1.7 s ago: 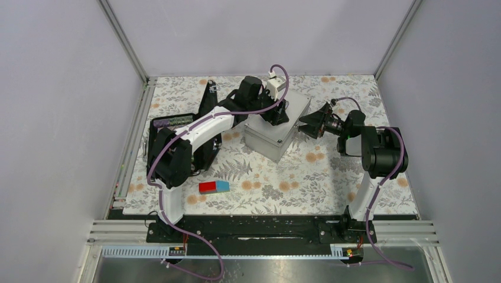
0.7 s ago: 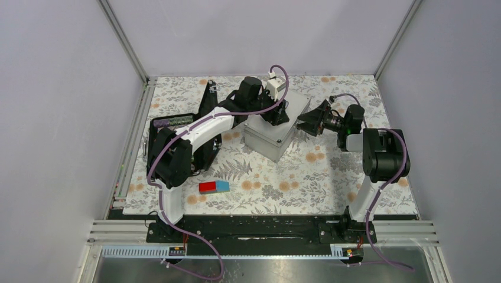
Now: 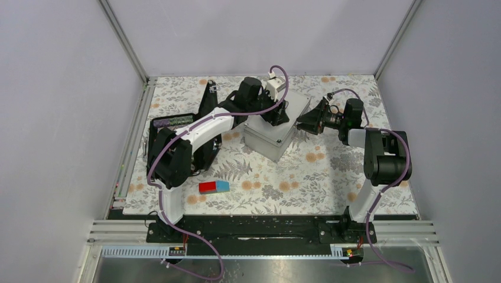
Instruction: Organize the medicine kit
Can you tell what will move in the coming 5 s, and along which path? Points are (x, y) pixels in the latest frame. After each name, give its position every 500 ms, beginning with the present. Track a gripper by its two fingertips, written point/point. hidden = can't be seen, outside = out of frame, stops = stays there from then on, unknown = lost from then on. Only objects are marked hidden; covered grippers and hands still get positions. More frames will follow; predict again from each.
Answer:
robot's left gripper: (281, 113)/(289, 121) (281, 113)/(289, 121) (281, 113)/(289, 121) (282, 113)/(290, 121) (284, 112)/(292, 119) (287, 112)/(291, 115) (287, 112)/(289, 114) (286, 111)/(288, 112) (286, 110)/(288, 111) (286, 109)/(288, 111) (289, 112)/(291, 114)
robot's right gripper: (296, 120)/(297, 127) (296, 123)/(297, 127) (296, 126)/(297, 126) (297, 128)/(297, 128) (294, 128)/(294, 128) (294, 128)/(294, 128) (292, 128)/(292, 128) (289, 126)/(289, 129) (288, 126)/(290, 133) (288, 127)/(288, 128) (294, 131)/(294, 132)

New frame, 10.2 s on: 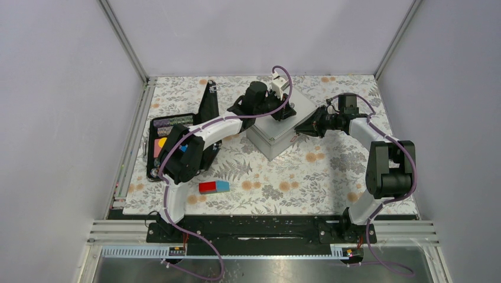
robot's left gripper: (294, 115)/(296, 116) (294, 115)/(296, 116) (294, 115)/(296, 116) (294, 115)/(296, 116) (294, 114)/(296, 116) (294, 115)/(296, 116) (294, 115)/(296, 116) (293, 113)/(295, 114) (291, 114)/(293, 116) (266, 112)/(278, 117) (251, 117)/(267, 121)
robot's right gripper: (295, 129)/(296, 131) (295, 131)/(296, 133) (295, 131)/(296, 133) (296, 130)/(297, 132) (298, 130)/(298, 131) (302, 140)/(303, 141) (300, 131)/(303, 139) (297, 128)/(297, 136) (293, 131)/(292, 135) (310, 121)/(313, 123) (308, 97)/(316, 101)

